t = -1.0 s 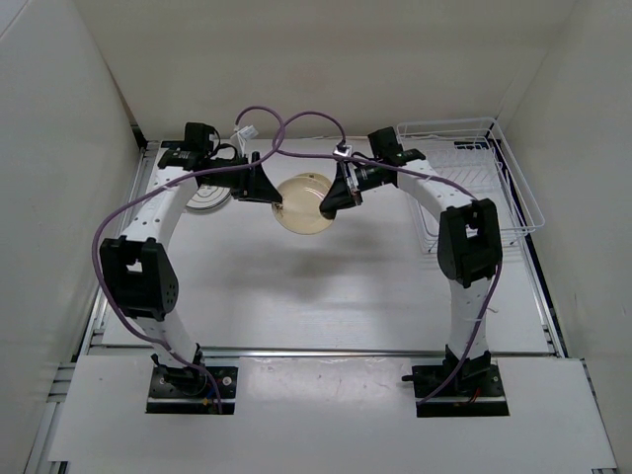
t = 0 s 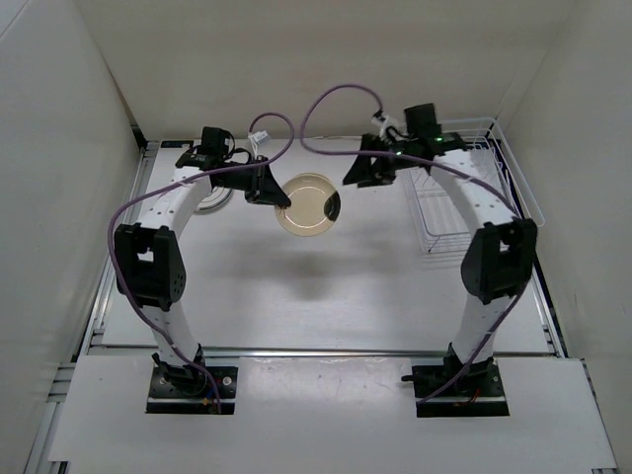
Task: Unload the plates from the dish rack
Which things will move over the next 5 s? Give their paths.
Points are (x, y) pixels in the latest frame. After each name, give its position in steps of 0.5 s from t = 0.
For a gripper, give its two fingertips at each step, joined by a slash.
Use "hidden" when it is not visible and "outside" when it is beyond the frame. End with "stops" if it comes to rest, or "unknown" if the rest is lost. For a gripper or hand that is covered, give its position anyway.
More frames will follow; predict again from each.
beige plate with dark patch: (307, 205) (307, 191) (306, 176) (305, 176) (309, 189) (309, 191) stops
robot's left gripper: (290, 203)/(290, 202) (298, 173)/(298, 172) (290, 170)/(291, 169) (289, 182)/(290, 181) (293, 193)/(294, 192) (291, 197)/(296, 192) (288, 195)/(298, 189) (277, 185)/(291, 181) (242, 158)/(270, 156) (144, 182)/(178, 173) (131, 254)/(165, 241)
robot's right gripper: (343, 182)/(357, 185) (460, 166)/(494, 167) (501, 220)/(548, 218) (494, 242)/(541, 242) (489, 246)/(535, 248) (484, 247)/(528, 250) (479, 251)/(522, 256) (476, 251)/(518, 256) (478, 242)/(519, 246) (493, 216)/(534, 226) (484, 246)/(523, 257)

